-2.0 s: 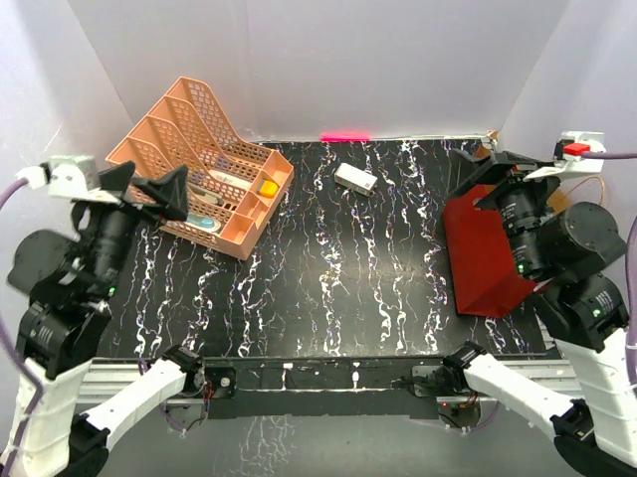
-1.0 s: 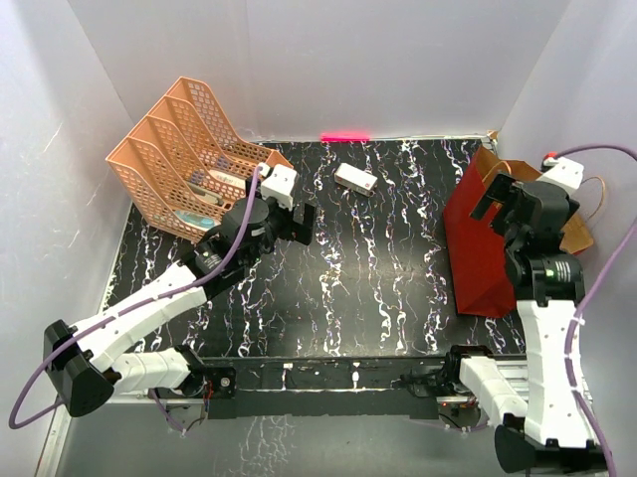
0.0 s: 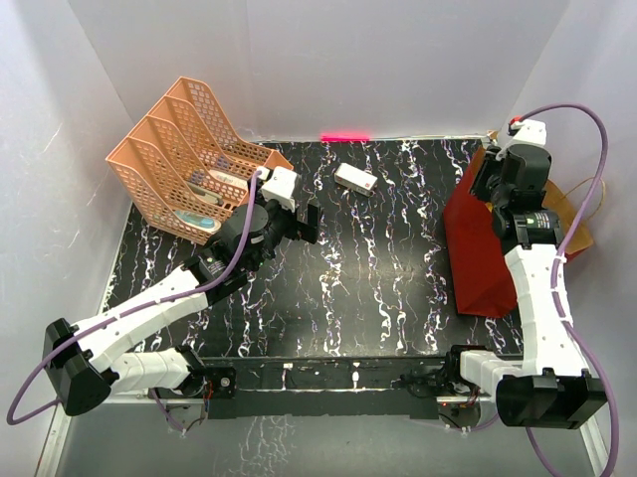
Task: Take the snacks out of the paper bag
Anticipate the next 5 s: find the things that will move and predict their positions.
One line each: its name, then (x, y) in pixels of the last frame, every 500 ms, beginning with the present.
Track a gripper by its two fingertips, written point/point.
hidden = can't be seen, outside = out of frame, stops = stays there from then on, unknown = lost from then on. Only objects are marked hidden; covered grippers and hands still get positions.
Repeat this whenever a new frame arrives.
red paper bag: (504, 235) (502, 242) (460, 248) (439, 240) (439, 240) (439, 240) (439, 240) (439, 240) (411, 237) (388, 237) (409, 221)
large red snack pack: hidden (502, 233) (463, 237) (451, 237) (451, 236) (451, 236) (451, 236) (451, 236) (427, 238) (407, 227) (431, 213)
small purple candy packet: hidden hidden hidden hidden hidden hidden hidden hidden (385, 245) (376, 246) (395, 229)
robot's left gripper: (286, 193)/(322, 207) (288, 196)/(324, 210) (287, 196)/(323, 210) (285, 196)/(322, 209) (286, 196)/(322, 210) (286, 196)/(323, 210) (287, 197)/(324, 211) (287, 199)/(324, 214) (285, 199)/(323, 213) (278, 175)/(318, 185) (293, 186)/(331, 198)
robot's right gripper: (479, 175)/(487, 177) (443, 181)/(444, 181) (389, 191)/(389, 191) (368, 180)/(385, 179) (453, 171)/(495, 176) (485, 172)/(533, 180) (505, 193)/(542, 202) (510, 190)/(518, 191) (450, 169)/(451, 170) (448, 153)/(449, 153) (477, 143)/(478, 143)

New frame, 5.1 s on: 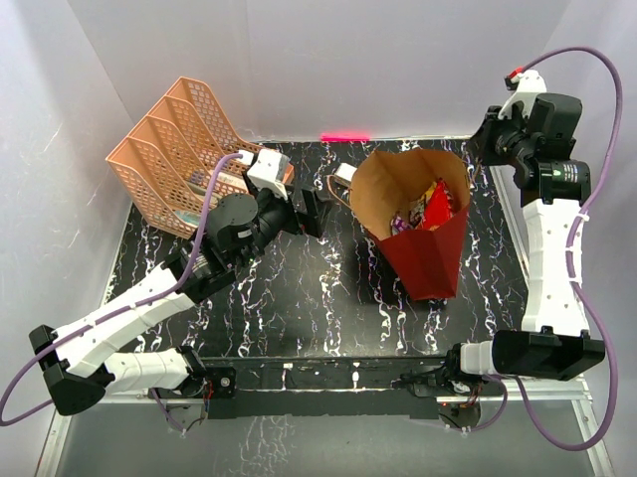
red paper bag: (414, 217) (376, 243) (386, 279) (406, 257) (427, 232) (408, 241) (388, 253) (389, 257) (389, 259) (393, 263) (398, 267)
large red snack pack: (437, 210) (400, 236) (392, 264) (412, 244) (431, 220) (420, 231) (408, 244) (409, 248) (410, 249) (412, 253) (415, 257)
small purple candy packet: (400, 225) (363, 245) (364, 314) hidden hidden hidden (359, 261) hidden hidden hidden hidden
robot's left gripper: (295, 188)/(332, 199) (303, 195)/(338, 207) (325, 222)/(354, 236) (313, 220)/(344, 234) (312, 220)/(344, 235) (318, 224)/(348, 238) (346, 248)/(368, 260) (359, 249)/(391, 252) (374, 244)/(408, 240) (384, 238)/(413, 236) (399, 237)/(399, 237)
robot's right gripper: (468, 141)/(469, 141) (386, 172)/(386, 172) (389, 184)/(389, 184) (448, 160)/(449, 160) (468, 146)/(469, 145) (394, 171)/(395, 171) (394, 183)/(395, 183) (394, 185)/(394, 184) (395, 187)/(395, 187) (396, 187)/(397, 187) (401, 189)/(402, 189)

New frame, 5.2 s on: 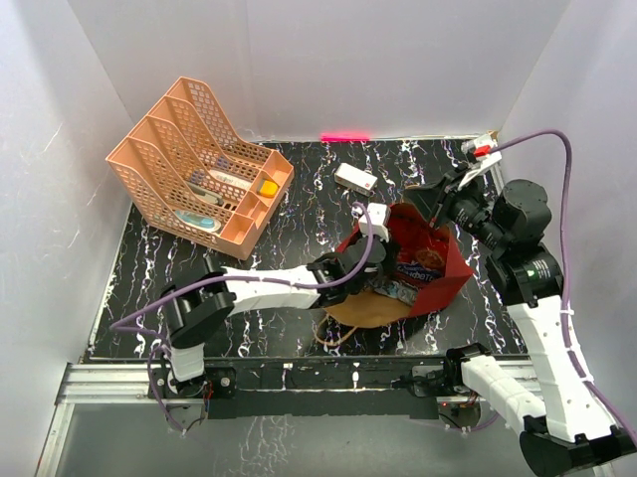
red paper bag: (400, 268) (378, 288) (384, 280) (383, 282) (378, 282) (374, 283) (373, 284) (372, 286) (379, 277) (404, 255) (438, 226)
large red snack pack: (416, 258) (394, 286) (395, 283) (398, 283) (396, 284) (392, 286) (391, 287) (390, 286) (398, 277) (410, 254) (417, 231)
small purple candy packet: hidden (336, 309) (342, 290) (344, 290) (343, 292) (342, 291) (341, 291) (341, 292) (348, 287) (352, 282) hidden
robot's left gripper: (398, 245)/(398, 245) (376, 271)/(376, 271) (404, 221)/(404, 221) (392, 253)/(409, 283) (377, 238)/(376, 274) (398, 249)/(387, 286) (402, 252)/(387, 287) (388, 268)/(384, 278) (386, 268)/(386, 268) (397, 223)/(397, 223) (400, 207)/(400, 207)
robot's right gripper: (406, 188)/(407, 188) (405, 192)/(406, 192) (418, 187)/(418, 187) (411, 192)/(412, 192) (404, 198)/(405, 197) (400, 196)/(401, 195) (401, 196)/(401, 196) (407, 196)/(408, 196) (424, 187)/(425, 187) (448, 168)/(449, 168) (464, 133)/(465, 133)

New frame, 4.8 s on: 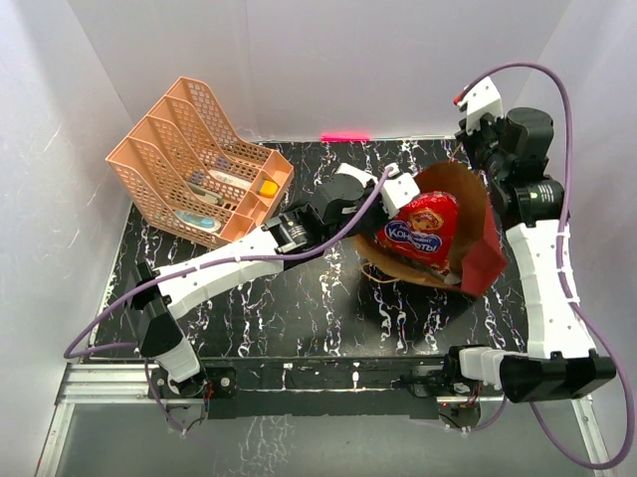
red paper bag: (434, 233) (438, 232) (435, 243) (435, 248) (434, 258) (433, 265) (430, 270) (426, 278) stops
large red snack pack: (418, 229) (392, 228) (343, 228) (316, 254) (308, 279) (301, 267) (300, 264) stops
small purple candy packet: hidden hidden (426, 228) (424, 234) (420, 245) (417, 252) (411, 256) (398, 265) (394, 275) (397, 271) (396, 266)
robot's left gripper: (399, 207)/(399, 207) (379, 209)/(379, 209) (321, 198)/(321, 198) (299, 245)/(299, 245) (292, 259)/(293, 260) (271, 216)/(305, 224) (336, 244)/(356, 267) (393, 296)/(395, 324) (400, 301)/(398, 312) (401, 290)/(399, 311) (418, 285)/(417, 313)
robot's right gripper: (473, 134)/(474, 134) (435, 198)/(436, 197) (446, 192)/(446, 191) (460, 191)/(460, 191) (446, 200)/(446, 200) (444, 201)/(445, 201) (440, 195)/(441, 195) (434, 190)/(434, 190) (433, 193)/(434, 193) (434, 193)/(435, 192) (422, 190)/(423, 190)

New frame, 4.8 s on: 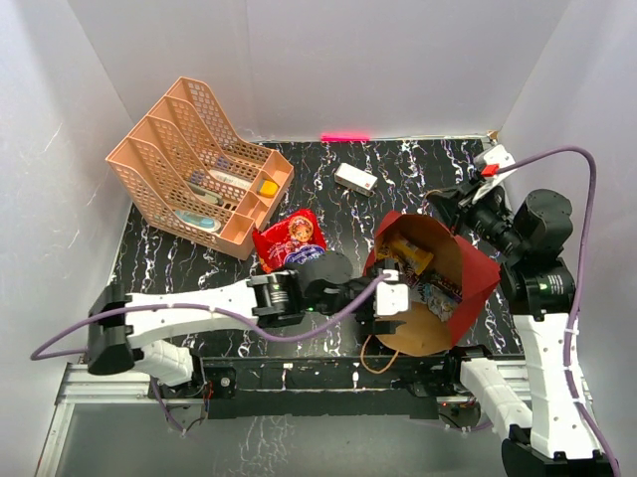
small purple candy packet: (396, 266) hidden hidden hidden hidden (403, 261) (349, 213) (335, 199) (332, 183) (324, 207) (320, 214)
robot's left gripper: (405, 286)/(406, 320) (415, 298)/(409, 317) (402, 279)/(396, 298) (397, 273)/(395, 279) (400, 271)/(400, 271) (403, 264)/(403, 264) (331, 216)/(331, 216) (304, 182)/(304, 182) (328, 170)/(328, 170) (316, 199)/(324, 198) (298, 176)/(316, 176)
robot's right gripper: (428, 191)/(429, 191) (422, 191)/(423, 190) (423, 190)/(424, 190) (424, 192)/(425, 192) (429, 192)/(429, 192) (433, 191)/(434, 191) (450, 191)/(451, 191) stops

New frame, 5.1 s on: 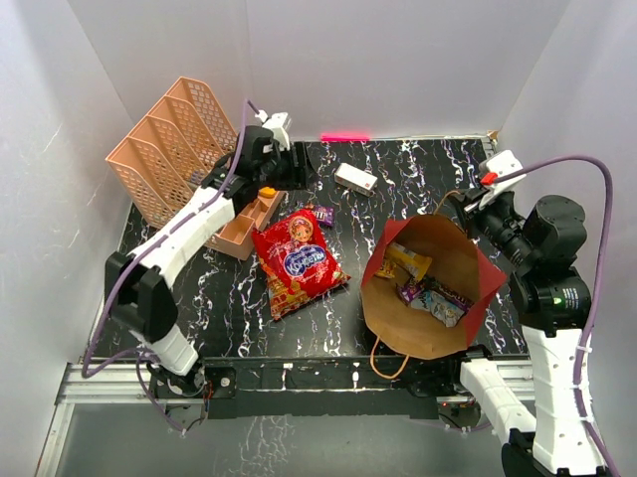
red paper bag: (429, 285) (428, 287) (430, 287) (429, 286) (427, 284) (426, 287) (422, 289) (418, 289) (416, 287) (424, 283) (426, 280)
robot's left gripper: (301, 179)/(319, 179) (334, 199)/(348, 210) (406, 294)/(408, 321) (412, 297)/(409, 320) (397, 276)/(394, 297) (394, 269)/(392, 292) (384, 256)/(382, 277) (377, 256)/(376, 270) (377, 267)/(377, 267) (412, 281)/(412, 281) (381, 258)/(381, 258)

